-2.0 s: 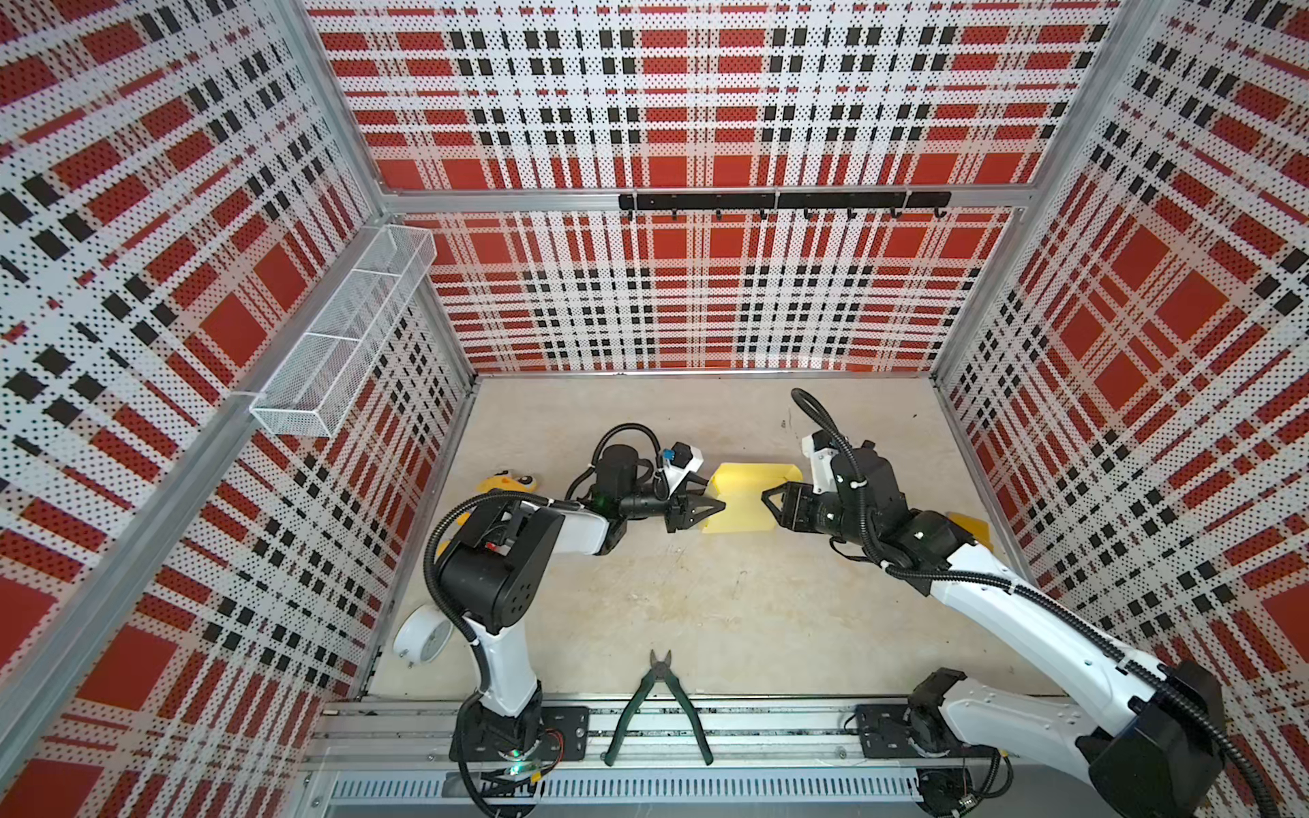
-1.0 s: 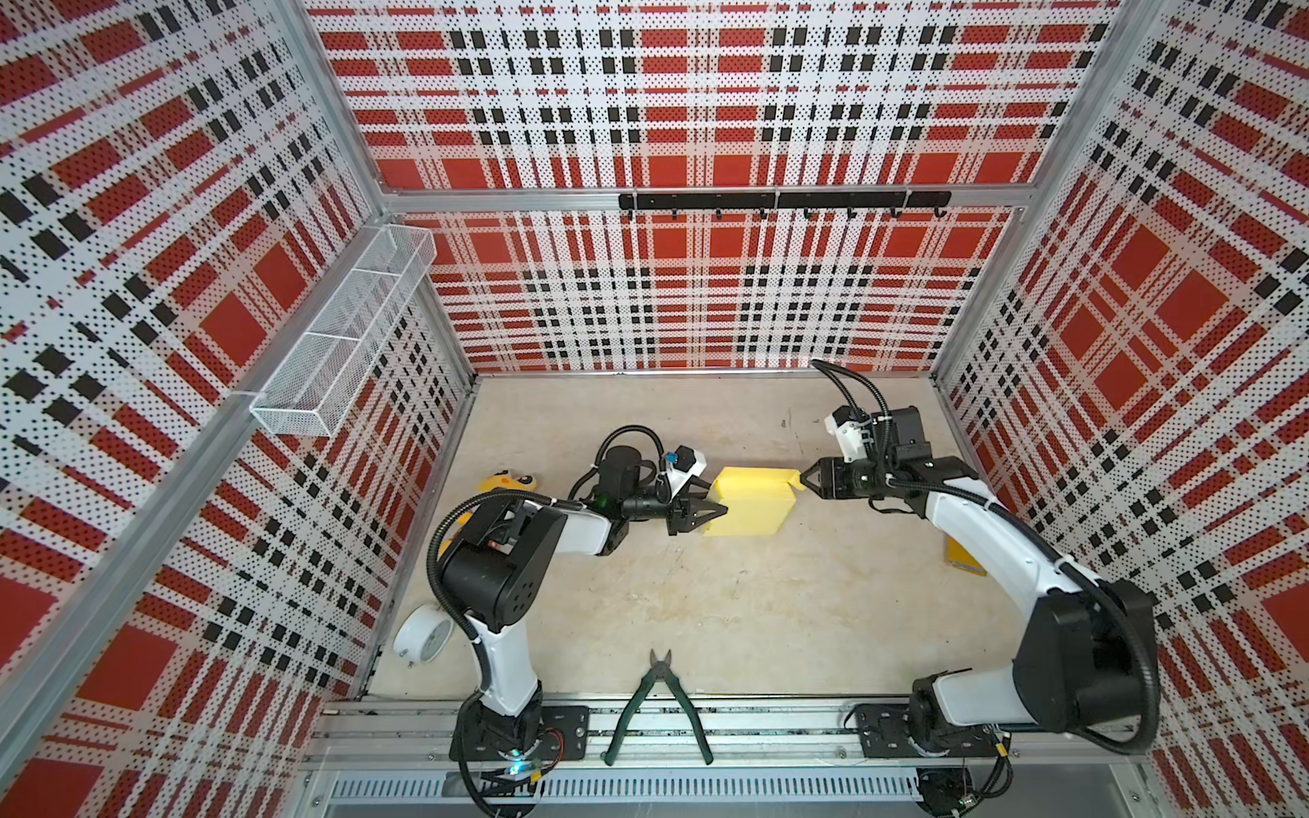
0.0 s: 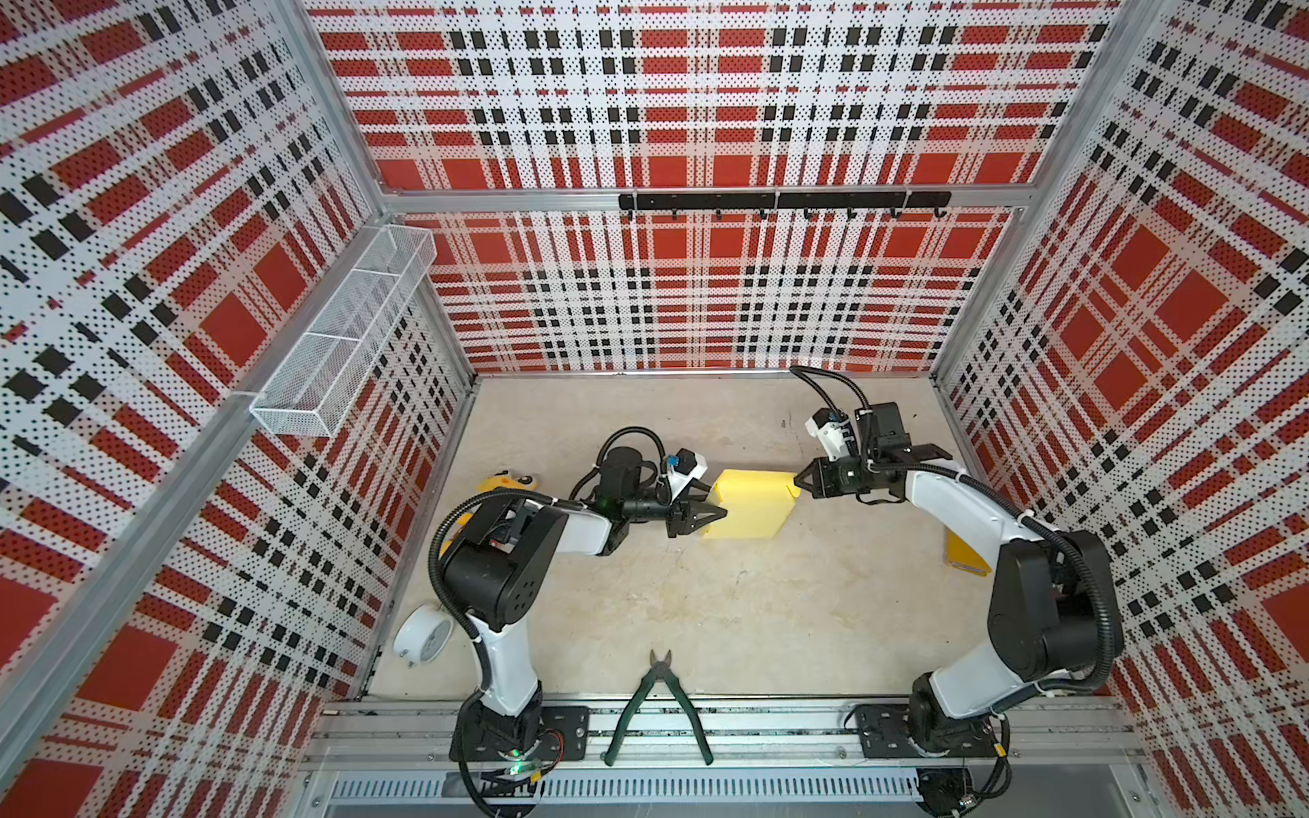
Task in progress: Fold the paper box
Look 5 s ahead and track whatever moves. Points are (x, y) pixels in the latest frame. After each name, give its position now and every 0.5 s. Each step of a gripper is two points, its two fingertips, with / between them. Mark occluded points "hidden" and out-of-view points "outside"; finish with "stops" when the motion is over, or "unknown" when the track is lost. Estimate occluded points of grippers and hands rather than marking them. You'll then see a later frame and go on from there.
yellow paper box: (749, 503) (749, 505) (749, 505) (746, 505) (734, 507) (722, 509) (703, 503) (689, 499) stops
robot's left gripper: (721, 496)/(726, 512) (721, 497)/(726, 513) (721, 498)/(725, 515) (721, 499)/(725, 517) (715, 501)/(720, 518) (697, 489)/(709, 517) (665, 464)/(687, 501) (641, 410)/(663, 449) (656, 461)/(667, 490) (660, 470)/(665, 482) (661, 470)/(662, 474)
robot's right gripper: (794, 483)/(794, 483) (793, 484)/(793, 484) (793, 486)/(793, 486) (791, 487)/(791, 487) (784, 490)/(784, 490) (761, 507)/(761, 507) (749, 512)/(749, 512) (739, 506)/(739, 506) stops

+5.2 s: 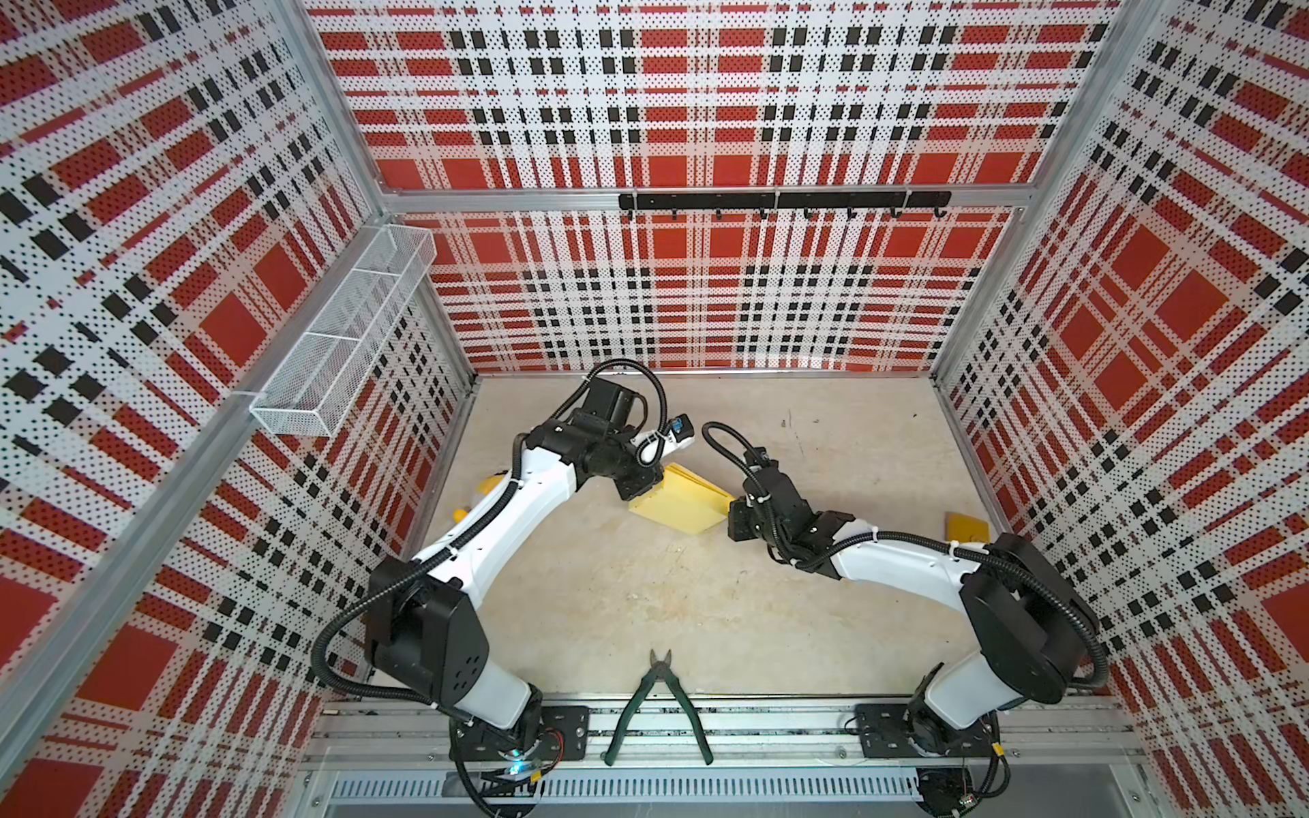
yellow paper box: (679, 499) (674, 508) (669, 507) (668, 505) (667, 497) (667, 494) (667, 480) (666, 460) (663, 448) (661, 442) (659, 437)
robot's left gripper: (661, 471)/(662, 472) (638, 495)/(641, 498) (636, 492)/(637, 492) (633, 495)/(633, 495) (634, 498)/(634, 498) (637, 499)/(637, 499) (636, 479)/(636, 479) (638, 468)/(638, 468) (618, 450)/(628, 450) (605, 406)/(621, 411) (619, 421)/(630, 427)
robot's right gripper: (733, 506)/(733, 506) (722, 502)/(722, 502) (720, 504)/(720, 504) (717, 500)/(717, 500) (711, 489)/(711, 489) (711, 484)/(711, 484) (711, 469)/(711, 469) (708, 454)/(708, 454) (705, 441)/(705, 441) stops

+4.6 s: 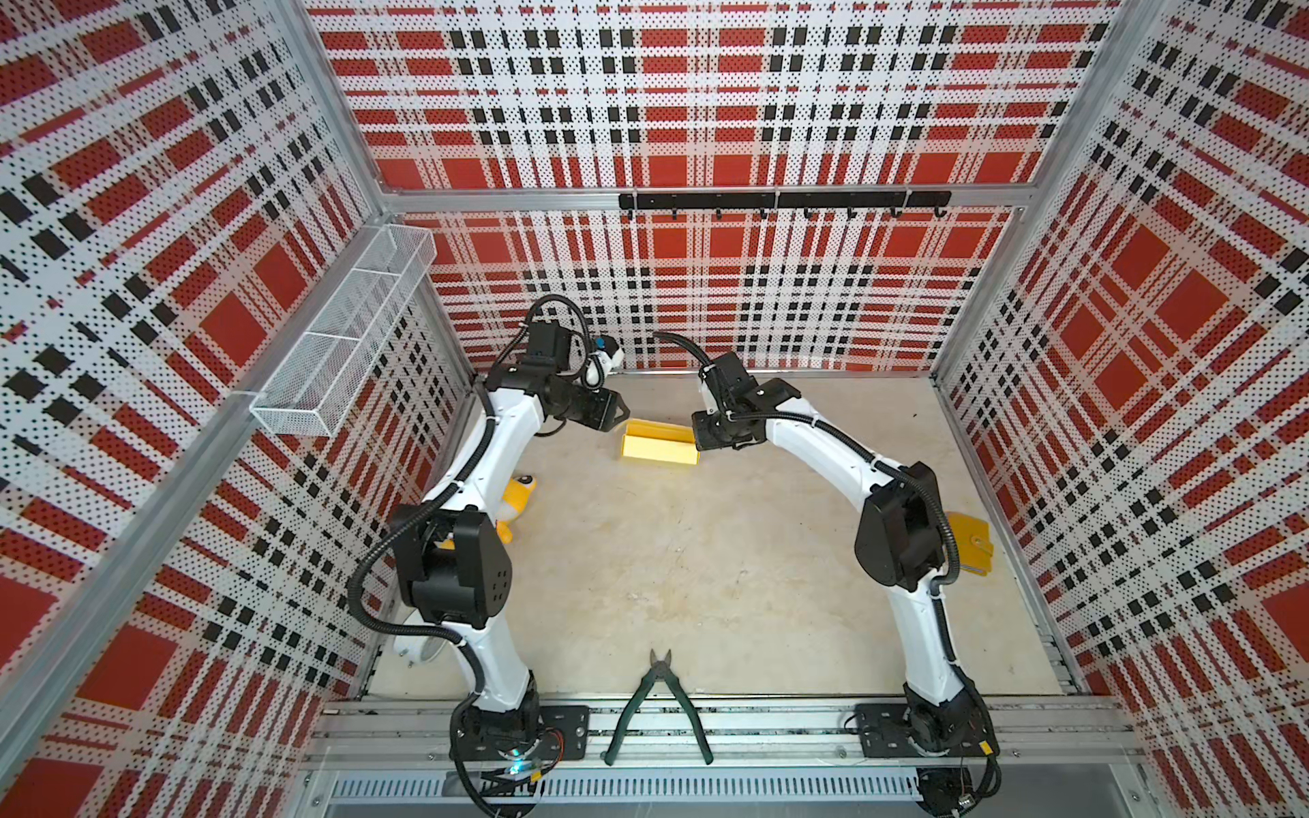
yellow paper box: (661, 442) (659, 436) (659, 430) (659, 426) (659, 423) (659, 423) (658, 427) (658, 448) (664, 475) (663, 490) (668, 501)
robot's left gripper: (613, 409)/(629, 415) (618, 423)/(628, 428) (616, 392)/(629, 401) (634, 384)/(644, 393) (640, 383)/(647, 390) (645, 376)/(654, 388) (652, 383)/(653, 384) (633, 412)/(634, 413) (625, 446)/(626, 446) (625, 458)/(627, 459) (624, 481)/(628, 481)
robot's right gripper: (703, 437)/(703, 437) (703, 438)/(703, 438) (704, 440)/(704, 440) (703, 441)/(703, 441) (703, 441)/(703, 441) (703, 440)/(703, 440) (704, 440)/(704, 440) (704, 442)/(704, 442) (700, 451)/(700, 451) (703, 468)/(703, 468) (703, 476)/(703, 476)

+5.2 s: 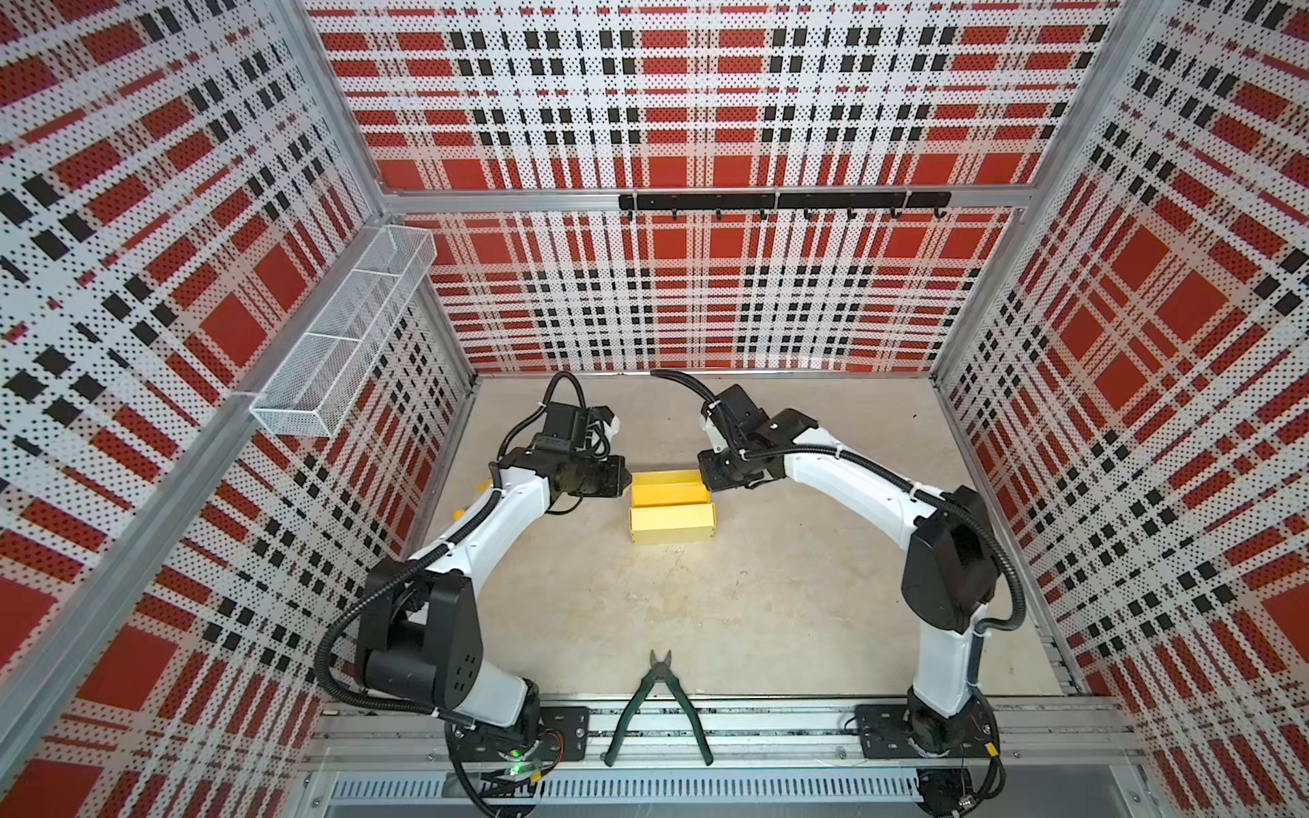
robot's left gripper: (627, 479)/(632, 479) (635, 475)/(638, 476) (631, 440)/(654, 456) (669, 464)/(678, 484) (669, 482)/(673, 502) (673, 441)/(677, 465) (678, 485)/(677, 504) (675, 514)/(673, 533) (676, 511)/(674, 532) (667, 491)/(667, 510) (663, 506)/(663, 520)
robot's right gripper: (703, 480)/(714, 478) (722, 498)/(744, 483) (700, 555)/(710, 525) (689, 571)/(689, 571) (674, 545)/(674, 545) (676, 544)/(676, 544) (677, 538)/(677, 538) (677, 538)/(677, 538) (677, 535)/(677, 535) (671, 498)/(671, 498) (687, 505)/(687, 505)

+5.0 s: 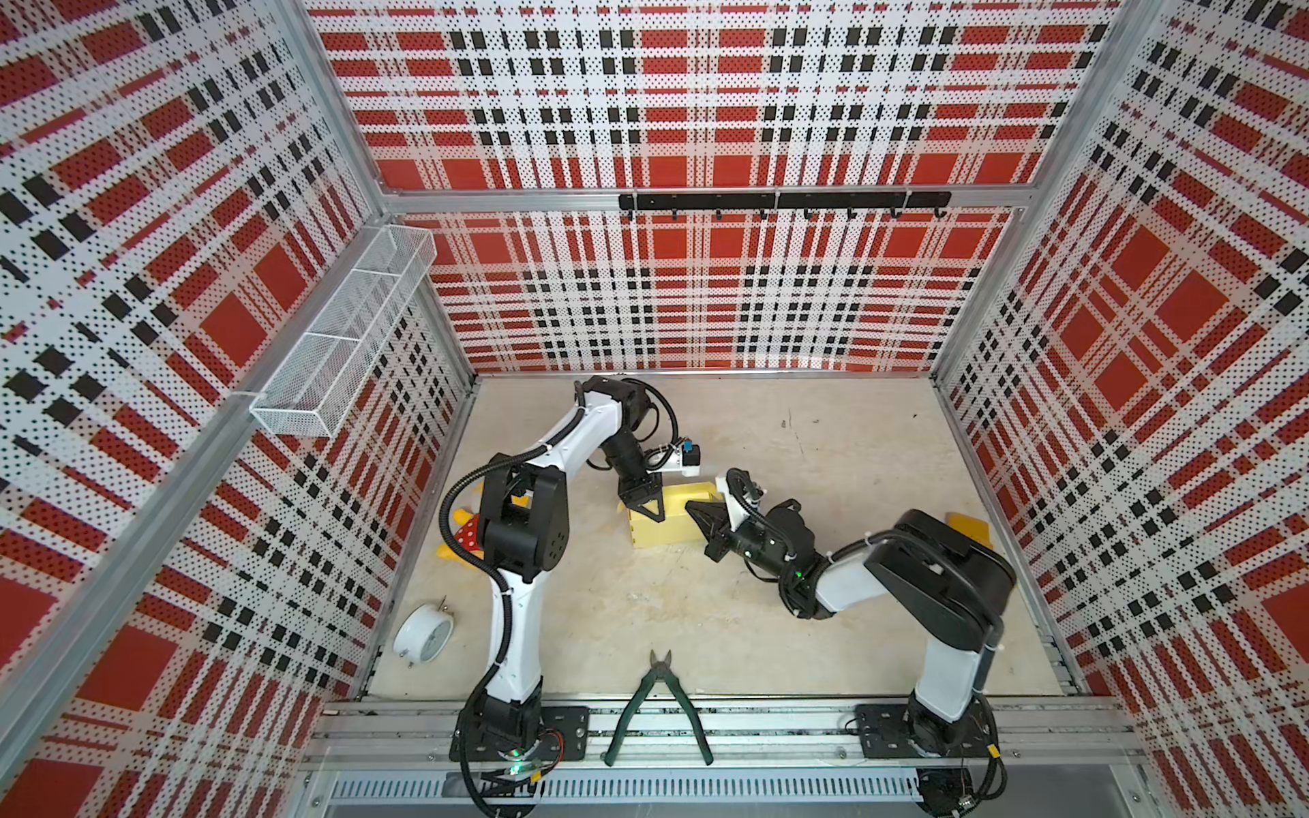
robot's left gripper: (663, 506)/(663, 520) (662, 504)/(662, 521) (669, 506)/(669, 523) (671, 507)/(671, 524) (670, 507)/(671, 523) (670, 506)/(671, 522) (670, 506)/(671, 522) (670, 505)/(671, 522) (669, 503)/(671, 521) (681, 482)/(685, 504) (612, 473)/(631, 492)
robot's right gripper: (687, 505)/(687, 505) (731, 480)/(742, 474) (723, 499)/(728, 496) (719, 500)/(720, 499) (718, 499)/(718, 499) (717, 500)/(717, 500) (716, 505)/(719, 503) (717, 502)/(717, 502) (713, 499)/(713, 499) (707, 497)/(707, 497) (700, 496)/(700, 496)

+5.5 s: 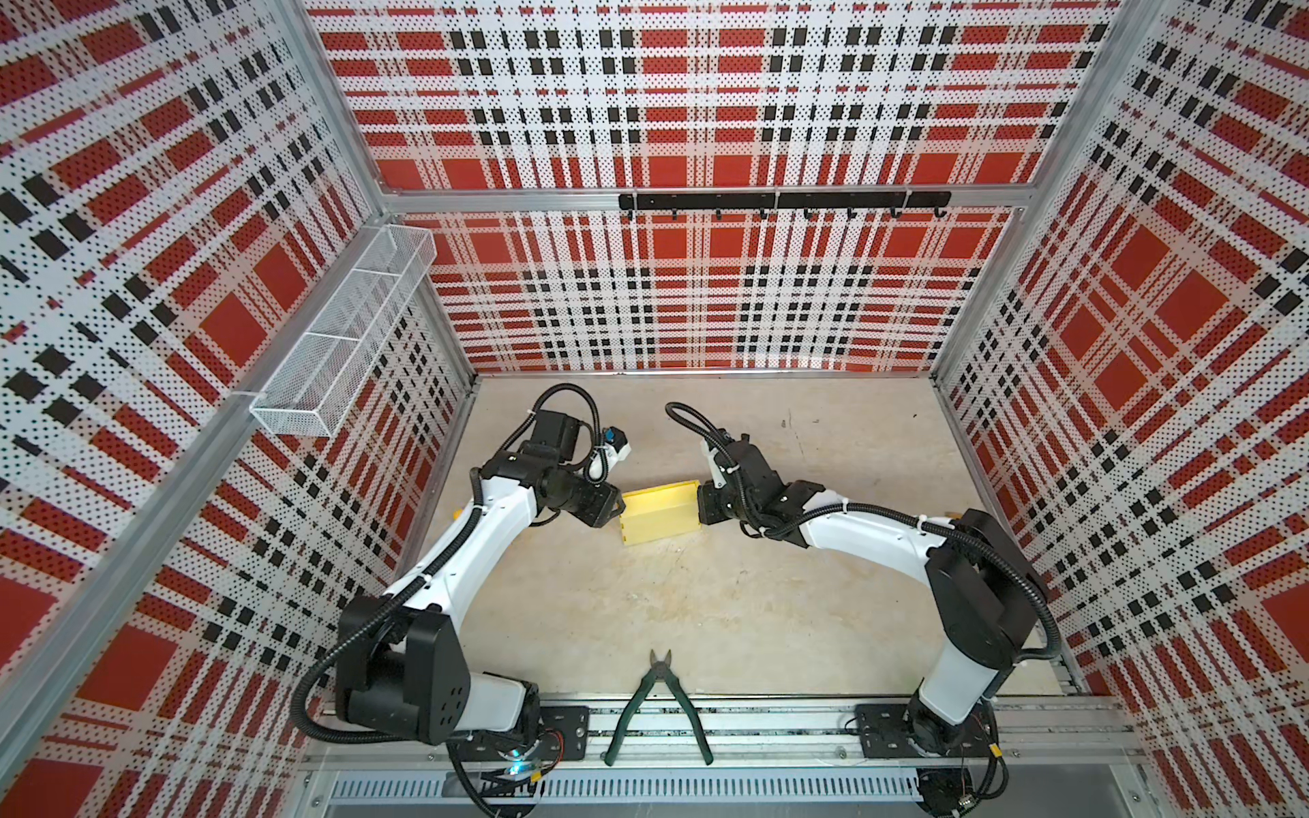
yellow paper box: (661, 511) (659, 512) (658, 513) (657, 511) (659, 510) (660, 509) (667, 510) (674, 510) (682, 511) (693, 517) (700, 521)
robot's left gripper: (608, 499)/(623, 509) (610, 503)/(620, 508) (615, 505)/(615, 505) (618, 499)/(618, 499) (621, 497)/(621, 497) (621, 495)/(621, 495) (625, 494)/(625, 494) (626, 494)/(626, 494) (642, 481)/(642, 481) (661, 485)/(661, 485) (671, 487)/(671, 487)
robot's right gripper: (698, 496)/(698, 496) (697, 496)/(697, 496) (696, 496)/(696, 496) (695, 495)/(695, 495) (697, 493)/(697, 493) (697, 492)/(697, 492) (701, 496)/(701, 496) (701, 496)/(701, 496) (702, 516)/(714, 514) (730, 510)/(743, 507) (697, 504)/(703, 501)

